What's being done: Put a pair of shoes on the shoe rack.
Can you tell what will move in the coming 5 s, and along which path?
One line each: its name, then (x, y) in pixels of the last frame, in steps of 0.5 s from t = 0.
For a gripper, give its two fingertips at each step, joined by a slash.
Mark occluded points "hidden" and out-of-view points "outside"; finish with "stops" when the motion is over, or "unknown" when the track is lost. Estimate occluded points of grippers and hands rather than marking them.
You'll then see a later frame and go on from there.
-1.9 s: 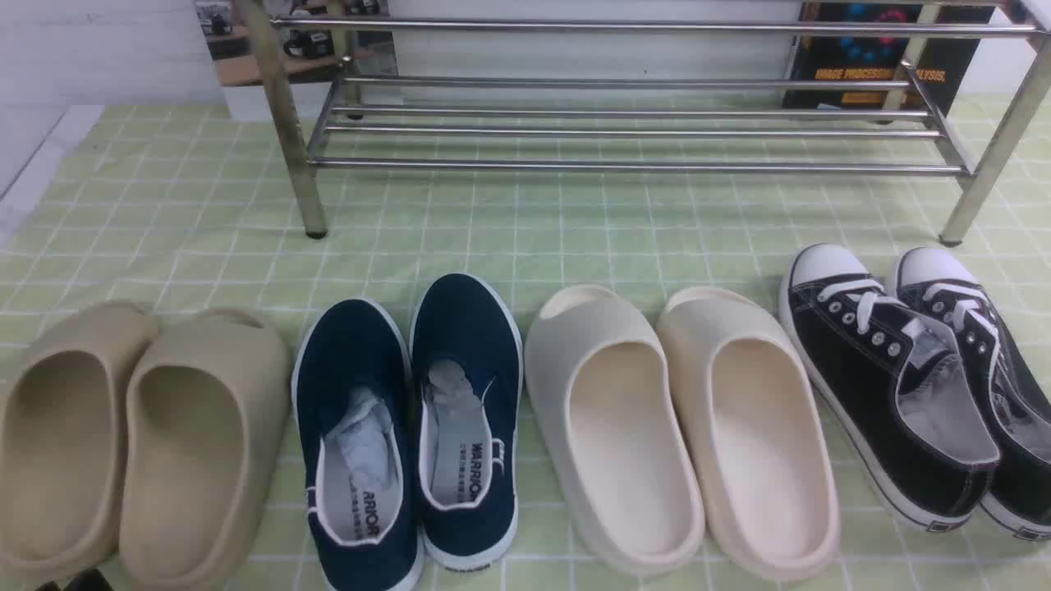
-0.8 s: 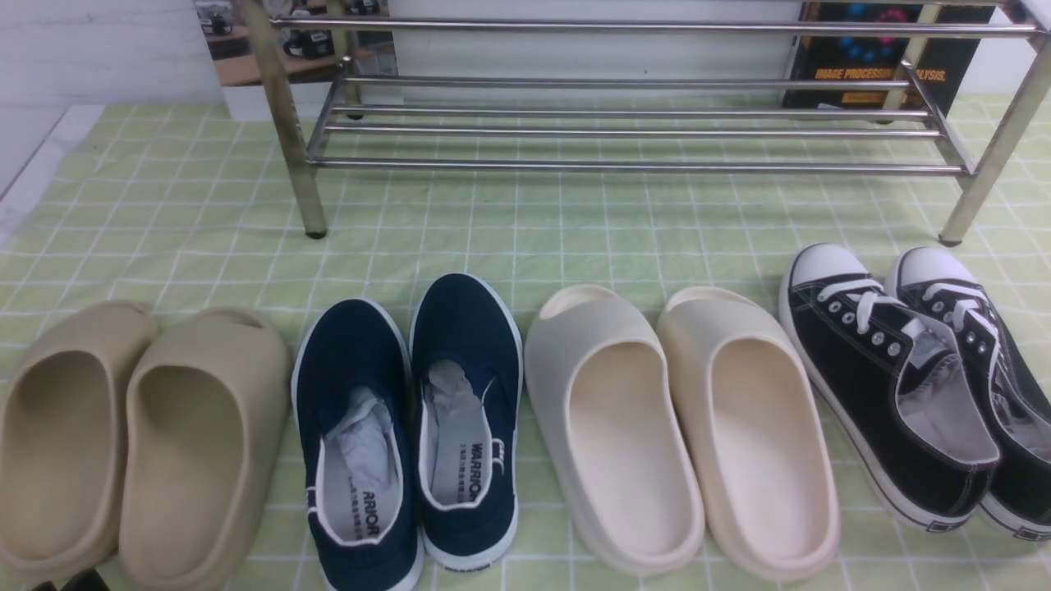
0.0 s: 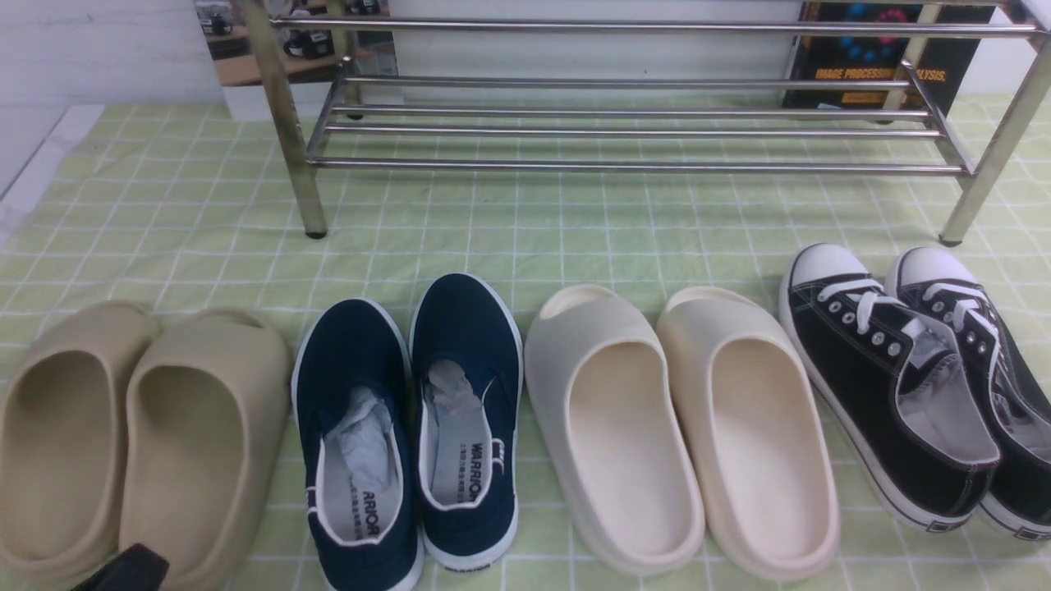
navy slip-on shoe: (356, 447) (356, 447) (356, 447) (356, 447) (356, 447) (356, 447) (360, 418) (364, 383) (369, 347) (355, 210) (395, 161)
robot's left gripper: (120, 585)/(135, 561) (137, 553)/(127, 523) (30, 485)/(44, 477) (65, 508)/(65, 508) (297, 496)/(346, 496) (336, 515)/(382, 510) (284, 491)/(338, 489) (321, 507)/(373, 503) (321, 403)/(326, 403) (331, 214)/(336, 214) (384, 166)/(388, 165)

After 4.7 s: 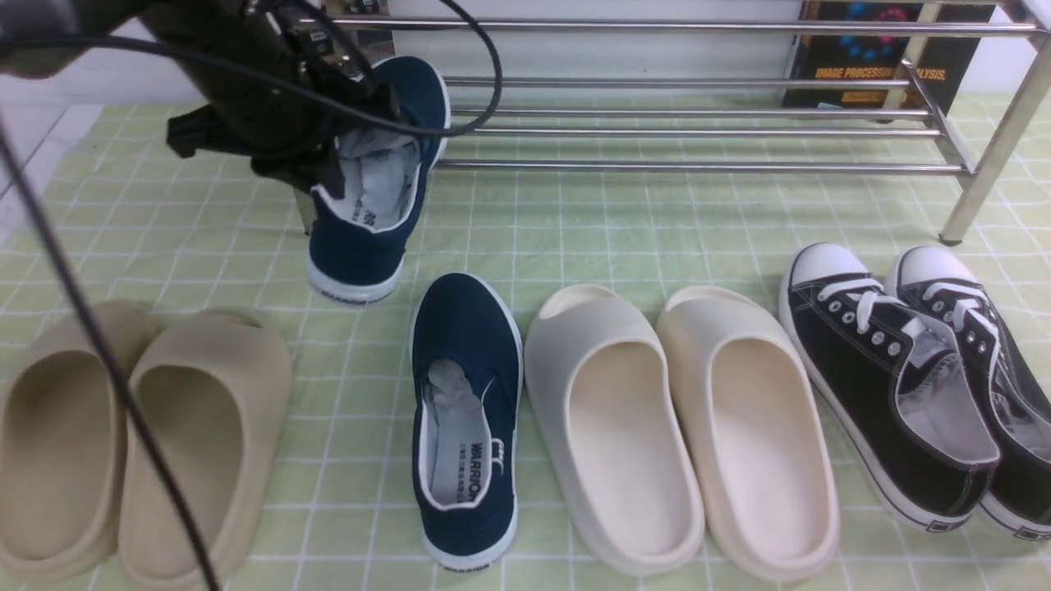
navy slip-on shoe: (379, 179) (406, 149) (426, 123) (419, 122) (415, 128) (415, 126) (414, 125) (413, 121) (413, 116) stops
robot's left gripper: (357, 178)/(361, 177) (400, 150)/(404, 150) (408, 128)/(412, 127) (402, 122)/(416, 119) (334, 64)/(358, 61) (474, 233)/(474, 233) (431, 193)/(431, 193) (406, 159)/(406, 159) (382, 146)/(382, 146) (323, 62)/(323, 62) (354, 362)/(354, 362)

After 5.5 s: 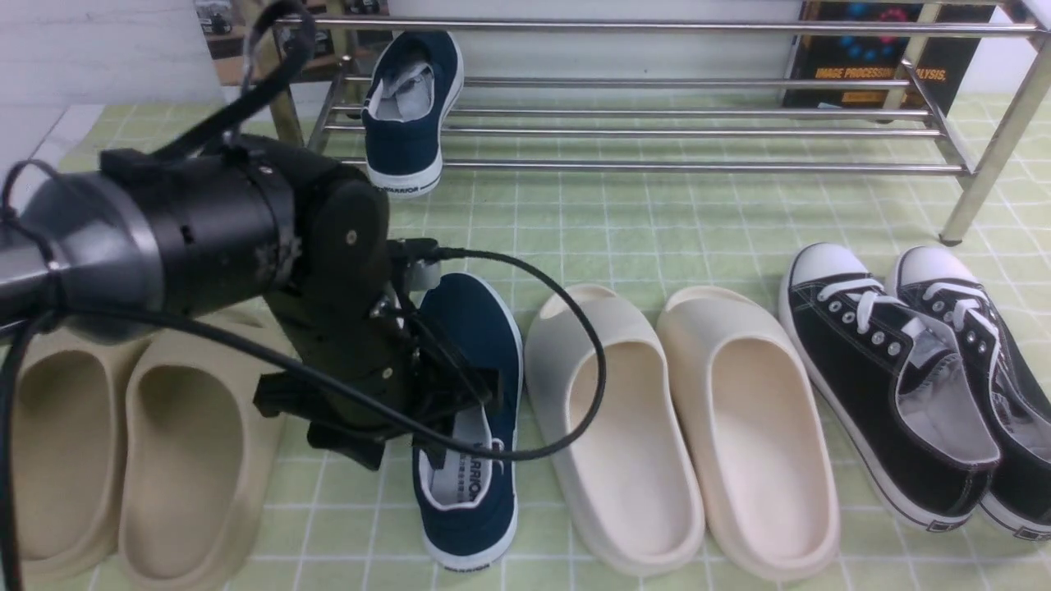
navy slip-on shoe: (465, 422) (476, 374) (500, 262) (509, 181) (538, 133) (519, 118) (519, 141) (519, 141) (519, 141) (514, 130) (506, 112)
robot's left gripper: (401, 460)/(457, 457) (443, 483)/(450, 483) (458, 278)/(458, 277) (495, 229)/(495, 229) (533, 169)/(533, 169) (513, 160)/(514, 160) (497, 141)/(519, 135) (467, 65)/(482, 63) (534, 233)/(534, 233) (561, 184)/(562, 184) (532, 171)/(532, 171)

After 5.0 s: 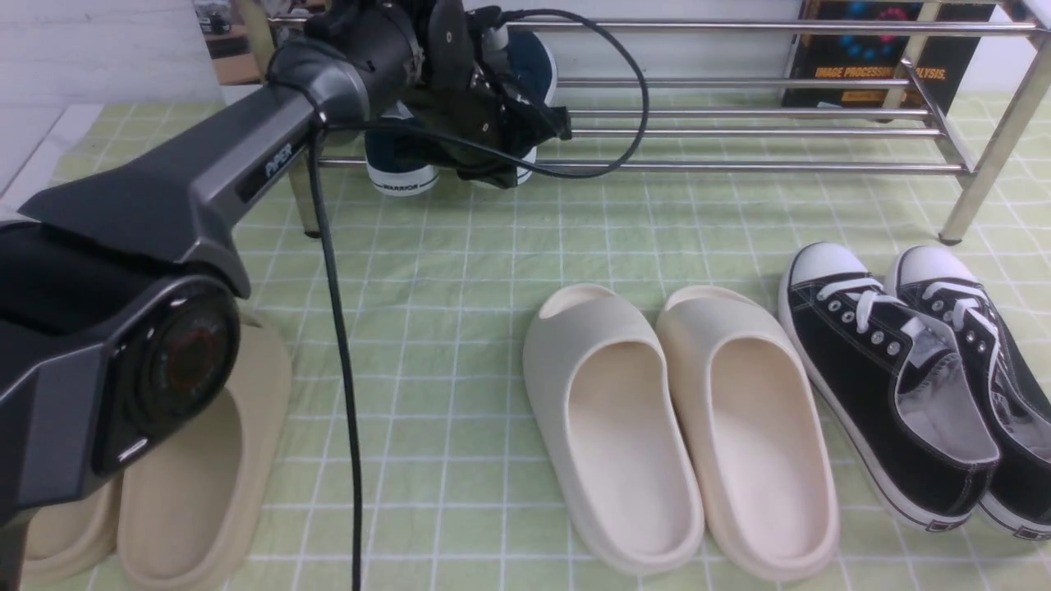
robot's left gripper: (532, 171)/(532, 171) outside outside outside outside (16, 451)/(16, 451) (41, 568)/(41, 568) (52, 589)/(52, 589) stops

